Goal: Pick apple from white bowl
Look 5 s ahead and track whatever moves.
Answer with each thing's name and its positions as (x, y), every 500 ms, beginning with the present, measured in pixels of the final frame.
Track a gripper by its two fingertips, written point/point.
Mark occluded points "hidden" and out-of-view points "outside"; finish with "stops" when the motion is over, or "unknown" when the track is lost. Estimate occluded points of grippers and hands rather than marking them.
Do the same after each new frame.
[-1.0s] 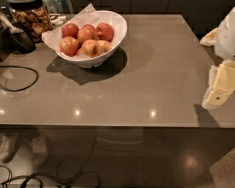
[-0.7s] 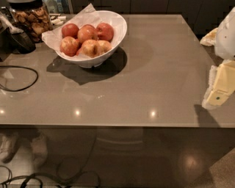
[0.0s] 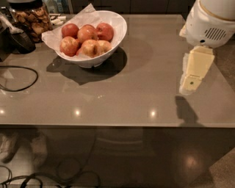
robot gripper with yellow fingers: (185, 93)/(185, 79) (171, 79)/(172, 66) (158, 65)/(159, 53) (143, 55)/(144, 43) (125, 51)/(126, 40) (111, 49)/(112, 37) (103, 47)/(104, 36) (95, 43)/(97, 34) (88, 38)/(93, 30) (88, 40)/(94, 32) (88, 44)/(96, 34)

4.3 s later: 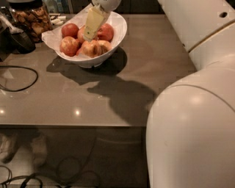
robot gripper with yellow fingers: (87, 39)/(93, 31) (88, 43)/(95, 34) (89, 46)/(97, 36) (90, 48)/(99, 38) (89, 50)/(99, 39) (87, 51)/(97, 40) (86, 52)/(96, 41) (86, 54)/(96, 42) stops

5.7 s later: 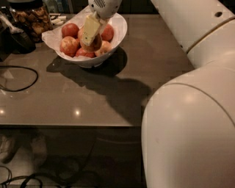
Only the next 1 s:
yellow-red apple: (91, 41) (90, 36) (87, 28)
robot gripper with yellow fingers: (86, 44)/(95, 35) (85, 38)/(94, 29) (83, 30)/(91, 22)

